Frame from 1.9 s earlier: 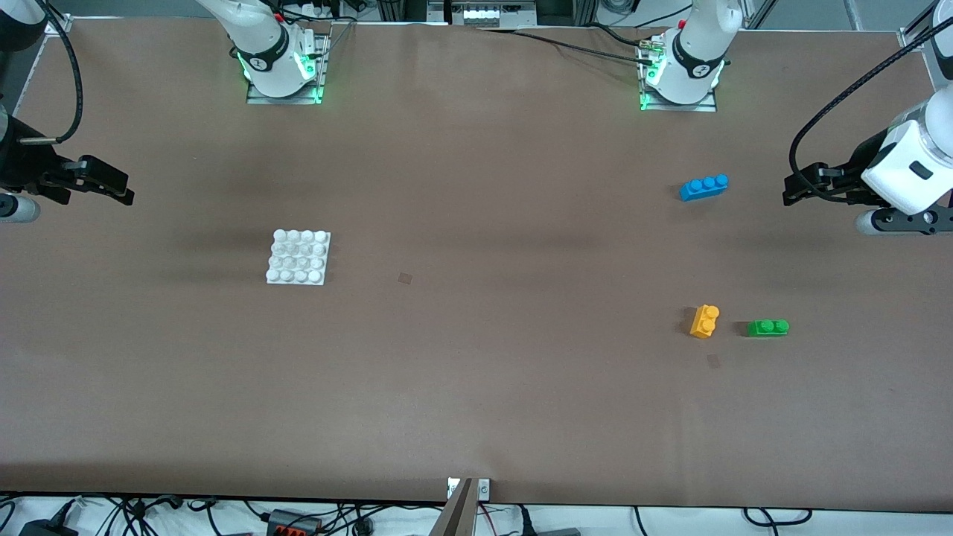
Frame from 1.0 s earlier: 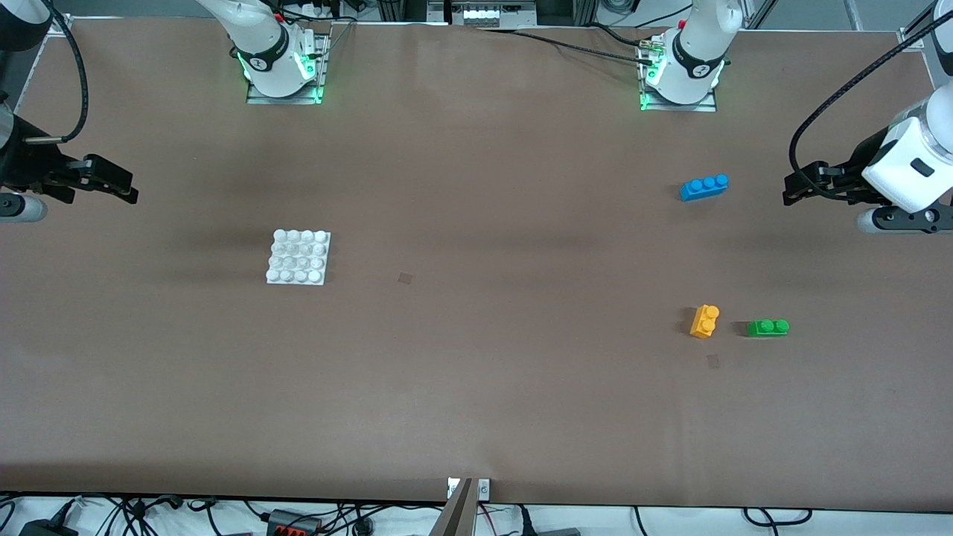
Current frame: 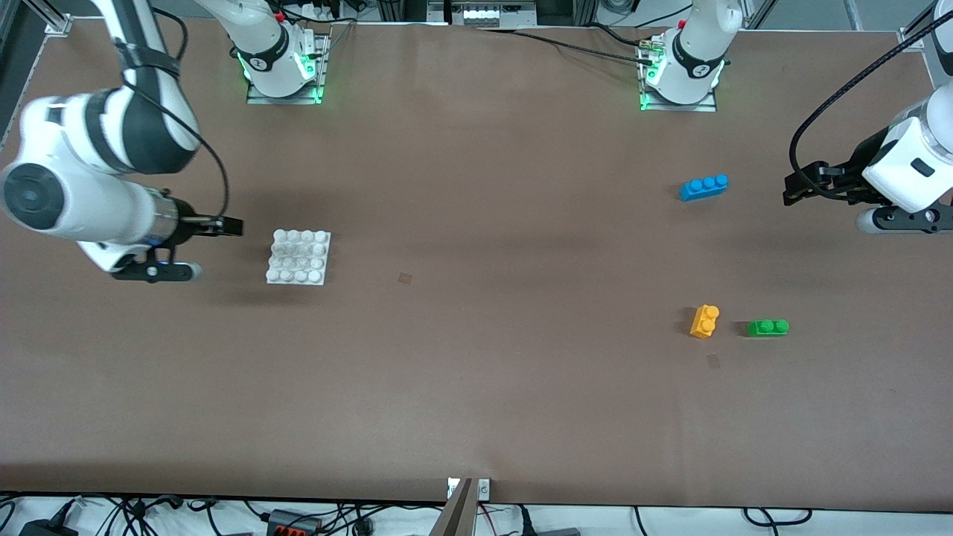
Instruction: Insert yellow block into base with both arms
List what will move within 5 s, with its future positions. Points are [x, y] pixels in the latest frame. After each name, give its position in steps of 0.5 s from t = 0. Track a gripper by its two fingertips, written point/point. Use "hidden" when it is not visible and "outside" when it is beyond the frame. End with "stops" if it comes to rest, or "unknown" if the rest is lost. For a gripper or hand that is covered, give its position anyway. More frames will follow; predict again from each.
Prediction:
white studded base: [298, 256] [298, 256] [298, 256] [301, 256] [322, 251] [369, 246] [403, 250] [425, 254] [465, 257] [486, 251] [503, 250]
robot's left gripper: [786, 200]/[845, 200] [793, 195]/[853, 195] [790, 196]/[849, 196] [762, 230]/[817, 230] [740, 278]/[784, 260] [727, 308]/[758, 280] [702, 326]/[729, 298] [708, 335]/[734, 306] [699, 337]/[724, 309] stops
robot's right gripper: [190, 229]/[236, 230] [260, 243]/[295, 249] [256, 251]/[291, 255] [266, 249]/[293, 252] [294, 246]/[316, 247] [346, 236]/[367, 236] [392, 235]/[414, 236] [412, 241]/[432, 242] [453, 247]/[473, 247] [474, 244]/[494, 238] [492, 244]/[511, 236]

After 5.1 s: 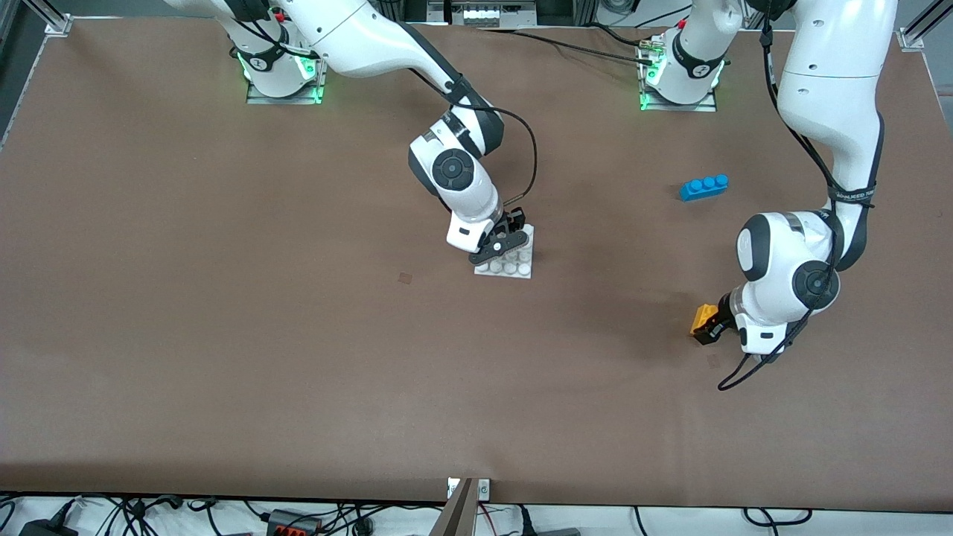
yellow block: [704, 320] [696, 318] [688, 316] [634, 292] [570, 264] [520, 243] [519, 249] [515, 245] [512, 241] stops
robot's left gripper: [697, 333]/[720, 308] [696, 331]/[716, 310] [685, 330]/[705, 311] [635, 303]/[664, 294] [534, 253]/[566, 256] [501, 242]/[531, 248] [502, 247]/[532, 255] [495, 240]/[523, 249] stops
robot's right gripper: [492, 245]/[512, 236] [498, 242]/[521, 231] [371, 240]/[414, 224] [150, 218]/[205, 209] [40, 170]/[102, 163] [64, 175]/[121, 169] [70, 179]/[126, 179] [80, 181]/[138, 179] stops

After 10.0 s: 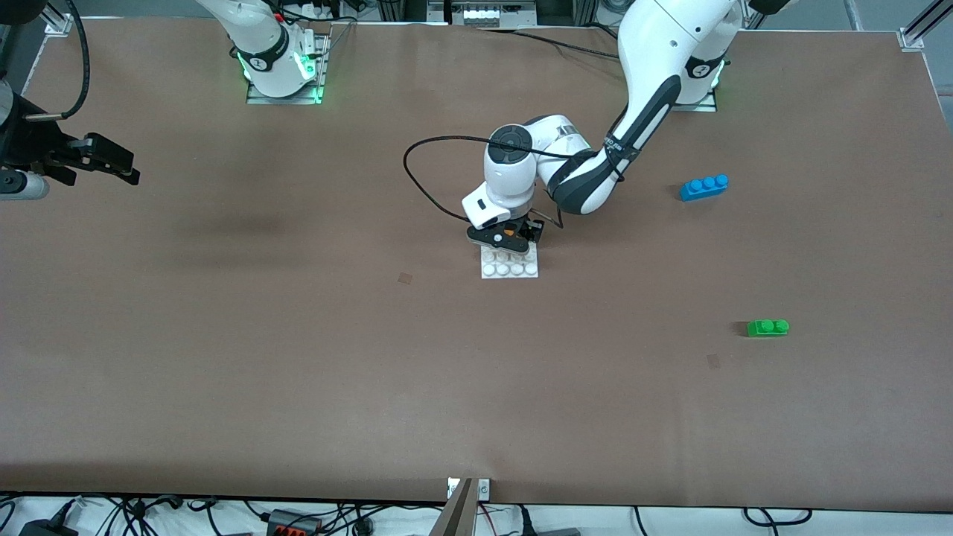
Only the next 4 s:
robot's left gripper: [494, 235]/[522, 243] [508, 254]/[550, 260] [614, 298]/[661, 296] [756, 291]/[806, 280] [799, 246]/[852, 235] [789, 240]/[844, 230] [790, 239]/[844, 229] [792, 233]/[851, 230] [786, 229]/[843, 228]

